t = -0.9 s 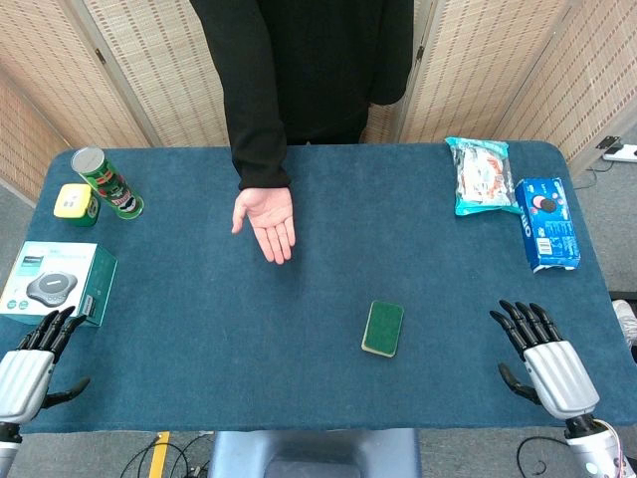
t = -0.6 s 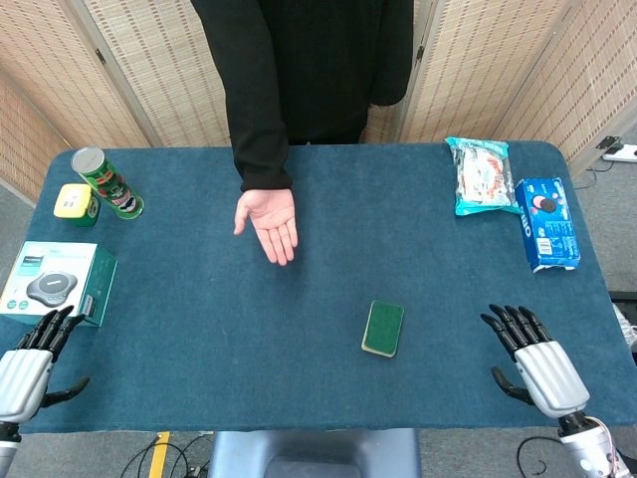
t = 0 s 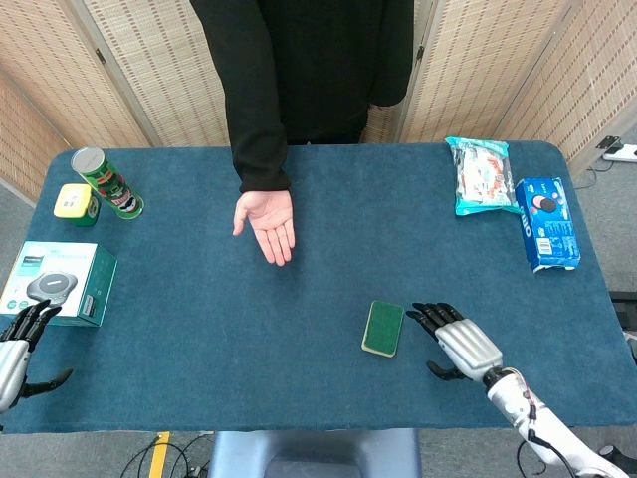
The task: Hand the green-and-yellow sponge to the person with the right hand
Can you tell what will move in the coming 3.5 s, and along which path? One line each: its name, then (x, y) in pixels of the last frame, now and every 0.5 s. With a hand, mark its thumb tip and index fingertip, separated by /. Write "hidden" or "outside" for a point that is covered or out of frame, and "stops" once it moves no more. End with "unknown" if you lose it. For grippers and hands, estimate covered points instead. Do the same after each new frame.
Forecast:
green-and-yellow sponge: (382, 329) (382, 329) (384, 326) (387, 303) (326, 242) (293, 219) (280, 216) (276, 216)
left robot hand: (73, 369)/(62, 308) (62, 372)/(49, 310) (53, 373)/(37, 310) (57, 372)/(44, 309) (53, 367)/(38, 306) (50, 367)/(34, 305) (53, 367)/(39, 305) (65, 372)/(55, 310)
right robot hand: (428, 362)/(406, 313) (397, 360)/(374, 313) (393, 344)/(377, 315) (393, 308)/(380, 286) (332, 245)/(321, 224) (303, 239)/(291, 192) (353, 269)/(341, 207) (450, 329)/(441, 271)
person's hand: (235, 235)/(271, 263) (236, 235)/(271, 263) (237, 234)/(272, 261) (244, 236)/(279, 263) (259, 242)/(294, 266) (264, 246)/(293, 260) (261, 247)/(288, 260) (257, 246)/(285, 260)

